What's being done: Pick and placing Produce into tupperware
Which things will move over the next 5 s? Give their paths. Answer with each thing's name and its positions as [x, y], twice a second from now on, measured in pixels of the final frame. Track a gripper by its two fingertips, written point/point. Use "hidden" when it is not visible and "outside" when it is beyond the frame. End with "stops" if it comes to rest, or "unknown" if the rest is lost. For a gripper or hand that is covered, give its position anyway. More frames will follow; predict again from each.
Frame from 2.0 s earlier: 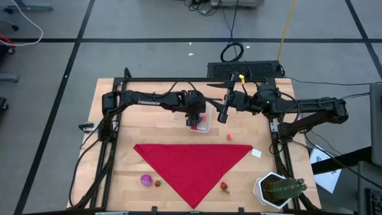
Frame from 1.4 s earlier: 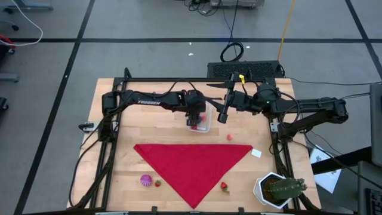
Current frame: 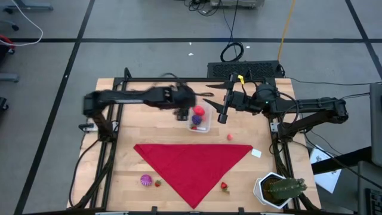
robot's left gripper: [188, 93]/[189, 107] [151, 126]/[155, 138] [143, 155]/[143, 170] [142, 165]/[145, 178] [147, 170]/[149, 184] [147, 168]/[151, 181] [144, 170]/[150, 182] [142, 171]/[148, 182] [141, 175]/[147, 186] stops

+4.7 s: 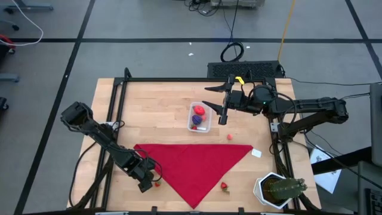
purple ridged toy fruit: hidden hidden hidden hidden hidden [184, 120] [193, 118] [199, 119] [202, 122] stops
robot's left gripper: [142, 174]/[147, 185] [143, 175]/[147, 184] [145, 175]/[148, 184] [146, 164]/[150, 173] [160, 135]/[163, 144] [178, 119]/[179, 129] [190, 113]/[191, 123] [198, 113]/[198, 123] [202, 119]/[202, 128] stops
robot's right gripper: [202, 100]/[205, 89] [202, 100]/[205, 89] [202, 100]/[205, 89] [202, 101]/[205, 89] [202, 100]/[205, 89] [208, 95]/[212, 83] [226, 78]/[233, 66] [231, 63]/[240, 54] [231, 62]/[240, 53] [229, 63]/[238, 54] [228, 64]/[236, 55]

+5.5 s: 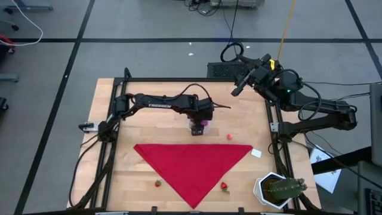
robot's left gripper: [202, 118]/[202, 127] [202, 118]/[201, 128] [201, 115]/[201, 127] [198, 106]/[199, 120] [161, 85]/[168, 98] [134, 79]/[144, 92] [122, 87]/[132, 99] [126, 86]/[136, 98] stops
robot's right gripper: [228, 64]/[236, 55] [228, 65]/[236, 56] [228, 65]/[236, 56] [228, 65]/[235, 56] [222, 78]/[229, 68] [220, 89]/[225, 79] [217, 110]/[219, 99] [230, 122]/[234, 113] [234, 129]/[238, 122] [233, 131]/[237, 123] [231, 134]/[237, 121]

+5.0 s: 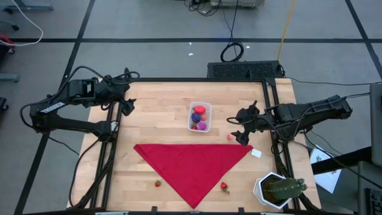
robot's right gripper: [231, 134]/[237, 121] [228, 143]/[234, 130] [228, 139]/[233, 126] [229, 141]/[234, 130] [227, 142]/[232, 130] [227, 142]/[232, 130] [228, 141]/[233, 131] [229, 139]/[232, 132] [228, 137]/[230, 134] [228, 137]/[230, 134] [209, 127]/[210, 124]

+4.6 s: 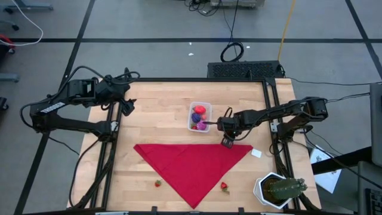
robot's left gripper: [127, 87]/[136, 99] [127, 87]/[136, 100] [128, 88]/[137, 101] [128, 88]/[137, 101] [128, 88]/[137, 101] [128, 88]/[137, 101] [128, 88]/[137, 101] [128, 88]/[137, 101] [128, 88]/[137, 101] [141, 107]/[145, 121] [147, 147]/[150, 160]
robot's right gripper: [226, 136]/[228, 133] [206, 123]/[207, 120] [201, 116]/[202, 113] [204, 117]/[205, 114] [204, 117]/[205, 114] [204, 119]/[205, 116] [203, 120]/[204, 116] [203, 120]/[204, 115] [203, 119]/[204, 114] [201, 134]/[201, 128] [201, 144]/[201, 138]

